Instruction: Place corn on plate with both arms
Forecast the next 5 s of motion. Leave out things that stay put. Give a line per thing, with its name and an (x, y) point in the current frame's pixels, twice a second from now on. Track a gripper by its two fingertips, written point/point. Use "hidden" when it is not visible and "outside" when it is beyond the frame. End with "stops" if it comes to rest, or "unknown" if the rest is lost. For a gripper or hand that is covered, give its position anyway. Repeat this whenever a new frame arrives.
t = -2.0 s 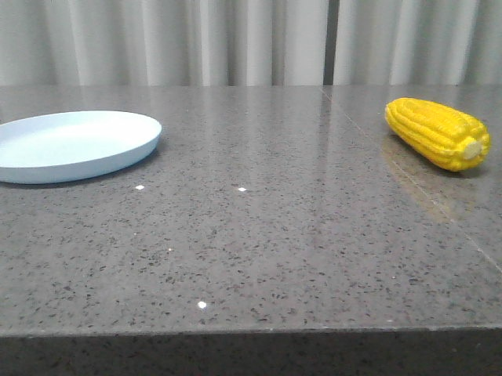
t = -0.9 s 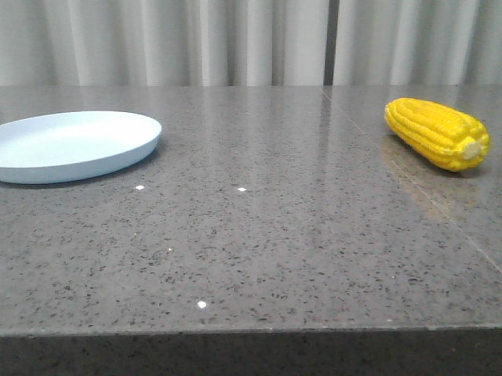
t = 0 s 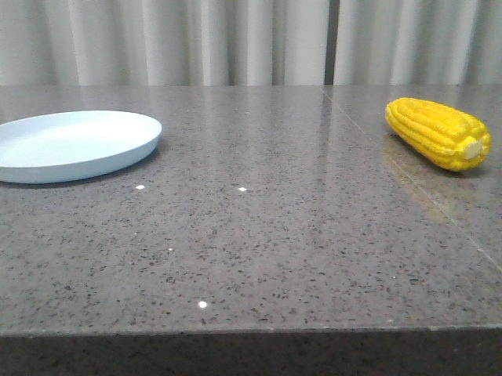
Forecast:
light blue plate: (69, 146) (69, 146) (69, 146) (69, 146) (69, 146) (79, 146) (153, 139) (222, 135) (219, 150) (218, 158) (218, 158)
robot's left gripper: outside outside outside outside outside/(2, 129) outside (56, 73)/(57, 73) (136, 117)/(138, 117) (123, 139)/(145, 132) outside/(4, 11) outside

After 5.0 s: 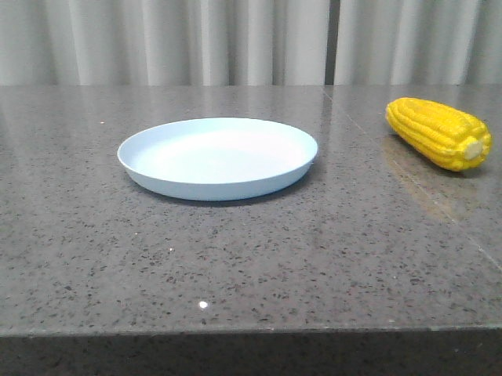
yellow corn cob: (438, 133) (438, 133) (438, 133) (438, 133) (411, 114) (364, 82) (318, 49) (250, 139) (244, 139) stops
robot's right gripper: outside outside outside (460, 42)/outside (404, 135)/(458, 140) (418, 110)/(456, 115) (286, 55)/(328, 61) (228, 138)/(270, 143) (216, 124)/(281, 133) (341, 16)/(375, 23) outside

